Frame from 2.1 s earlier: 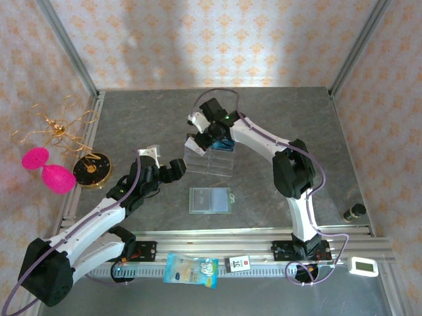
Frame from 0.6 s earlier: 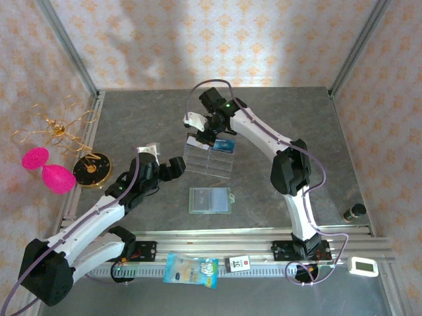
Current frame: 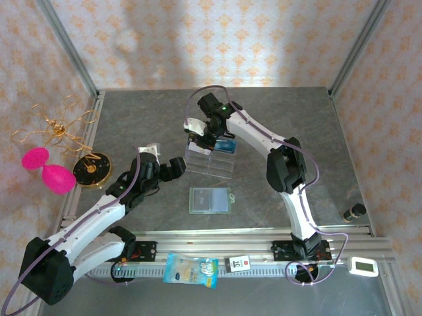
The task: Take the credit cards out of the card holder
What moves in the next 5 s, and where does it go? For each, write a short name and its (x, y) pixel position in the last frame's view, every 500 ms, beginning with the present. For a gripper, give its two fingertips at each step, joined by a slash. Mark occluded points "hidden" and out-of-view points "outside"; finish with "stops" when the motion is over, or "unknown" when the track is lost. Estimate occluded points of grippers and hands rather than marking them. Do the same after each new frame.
blue card: (224, 145) (224, 145) hidden (223, 144) (220, 137) stops
robot's left gripper: (162, 165)/(181, 161) (162, 165)/(182, 160) (163, 170)/(182, 164) (164, 170)/(182, 165) (164, 170)/(182, 165) (169, 176)/(187, 172) (164, 179)/(182, 174) (163, 182)/(180, 177) (175, 189)/(184, 187) (188, 195)/(191, 195) (213, 195)/(217, 196)
robot's right gripper: (200, 146)/(200, 146) (195, 141)/(197, 137) (225, 168)/(228, 167) (233, 178)/(236, 178) (234, 166)/(237, 166) (219, 175)/(224, 173) (200, 198)/(206, 194) (197, 202)/(203, 197) (203, 199)/(203, 199) (203, 197)/(203, 197) (223, 188)/(229, 187)

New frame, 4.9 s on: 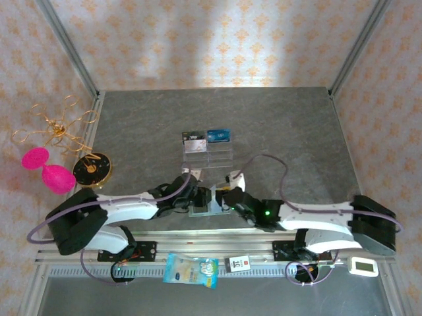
black VIP card: (200, 203) (200, 203) (201, 203) (201, 203) (202, 202) (204, 203) (207, 203) (206, 203) (210, 203) stops
robot's left gripper: (208, 194)/(211, 194) (203, 186)/(206, 186) (194, 192)/(194, 192) (192, 198)/(193, 198) (194, 198)/(194, 198) (195, 198)/(195, 198) (199, 197)/(201, 197) stops
robot's right gripper: (218, 190)/(223, 189) (223, 188)/(226, 188) (203, 194)/(205, 194) (205, 197)/(208, 197) (206, 198)/(209, 198) (212, 198)/(212, 198) (215, 198)/(215, 198) (212, 199)/(214, 199) (219, 199)/(219, 199) (226, 199)/(226, 199) (228, 202)/(228, 202)

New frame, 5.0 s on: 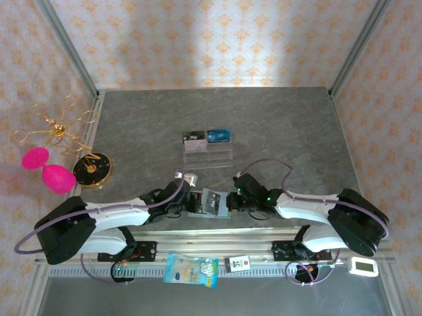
black VIP card: (212, 203) (204, 204) (202, 204) (204, 204) (204, 204) (211, 204) (213, 192) (204, 160) (195, 129) (196, 127) (195, 132)
robot's left gripper: (201, 198)/(201, 198) (194, 188)/(196, 188) (195, 199)/(195, 199) (197, 199)/(197, 199) (198, 199)/(198, 199) (199, 199)/(199, 199) (193, 194)/(196, 195) (170, 185)/(191, 183) (161, 174)/(184, 170) (141, 162)/(164, 154) (142, 162)/(165, 154)
robot's right gripper: (228, 202)/(228, 202) (221, 191)/(226, 191) (209, 198)/(213, 198) (210, 201)/(213, 201) (210, 199)/(214, 200) (214, 198)/(214, 198) (226, 193)/(226, 193) (210, 146)/(210, 146) (194, 122)/(194, 122) (196, 123)/(196, 123) (196, 128)/(196, 128)

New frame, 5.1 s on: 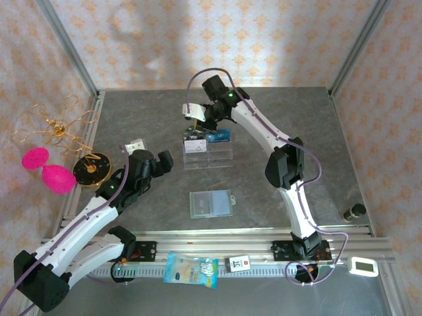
robot's left gripper: (142, 162)/(165, 154) (144, 162)/(166, 155) (148, 163)/(170, 156) (152, 176)/(171, 169) (157, 185)/(173, 178) (161, 185)/(174, 179) (179, 192)/(183, 191) (193, 196)/(195, 196) (215, 199)/(219, 200) (190, 189)/(194, 189) (189, 194)/(191, 194)
robot's right gripper: (196, 128)/(196, 128) (196, 128)/(196, 127) (186, 118)/(189, 110) (193, 166)/(203, 159) (196, 205)/(205, 197) (198, 203)/(203, 200) (200, 198)/(200, 198) (199, 195)/(208, 192) (220, 181)/(230, 180) (208, 191)/(210, 190) (213, 206)/(215, 205)

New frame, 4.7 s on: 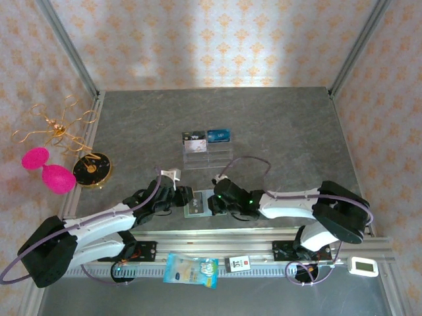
black VIP card: (196, 203) (196, 203) (197, 203) (197, 202) (197, 202) (198, 202) (199, 202) (203, 201) (204, 201) (207, 201) (208, 201)
robot's left gripper: (189, 192)/(193, 191) (189, 195)/(189, 195) (189, 200)/(189, 200) (190, 200)/(190, 200) (190, 200)/(190, 200) (190, 200)/(190, 200) (190, 200)/(190, 200) (190, 199)/(190, 199) (196, 201)/(196, 201) stops
robot's right gripper: (210, 201)/(211, 201) (205, 198)/(208, 197) (201, 200)/(204, 200) (203, 201)/(205, 201) (202, 200)/(206, 200) (204, 200)/(207, 200) (206, 200)/(206, 200) (209, 200)/(211, 200) (208, 199)/(212, 199) (210, 199)/(211, 199) (214, 199)/(214, 199)

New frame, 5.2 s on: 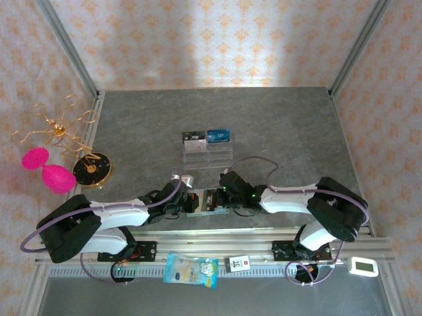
black VIP card: (209, 201) (217, 193) (211, 173) (200, 154) (197, 151) (195, 146) (196, 128) (196, 128) (196, 133) stops
robot's left gripper: (199, 200)/(199, 200) (197, 198)/(197, 198) (176, 170)/(190, 170) (176, 159)/(187, 159) (184, 158)/(187, 158) (185, 157)/(185, 157) (188, 135)/(188, 135) (186, 127)/(186, 127) (192, 129)/(192, 129) stops
robot's right gripper: (214, 199)/(214, 199) (222, 195)/(222, 195) (212, 170)/(212, 170) (205, 153)/(205, 153) (201, 154)/(201, 154) (197, 154)/(197, 154) (231, 138)/(234, 137) (242, 135)/(245, 135) (235, 129)/(237, 130) (233, 126)/(235, 127) (232, 127)/(235, 128)

